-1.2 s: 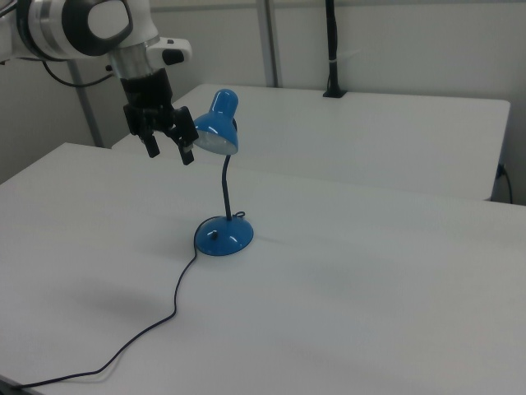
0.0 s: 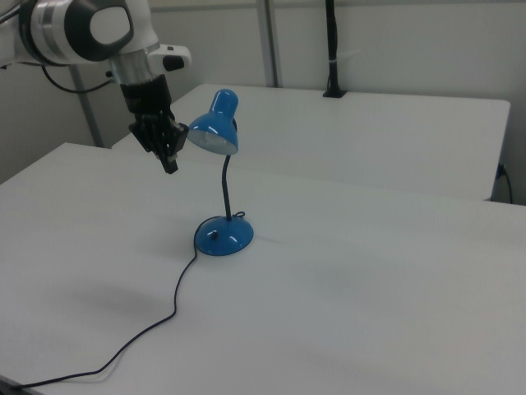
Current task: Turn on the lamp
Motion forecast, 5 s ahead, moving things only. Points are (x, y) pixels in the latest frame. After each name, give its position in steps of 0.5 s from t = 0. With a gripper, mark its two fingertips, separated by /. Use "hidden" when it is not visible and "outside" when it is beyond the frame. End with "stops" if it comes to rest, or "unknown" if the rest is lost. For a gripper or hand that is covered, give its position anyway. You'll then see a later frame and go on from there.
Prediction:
gripper: (174, 172)/(172, 172) (182, 201)/(180, 201) (193, 238)/(192, 238) (207, 243)/(206, 243) (218, 234)/(216, 234) (222, 233)/(220, 232) (219, 229)/(217, 229) (218, 231)/(217, 230) (221, 229)/(218, 229) (198, 236)/(194, 235) (175, 223)/(168, 222)

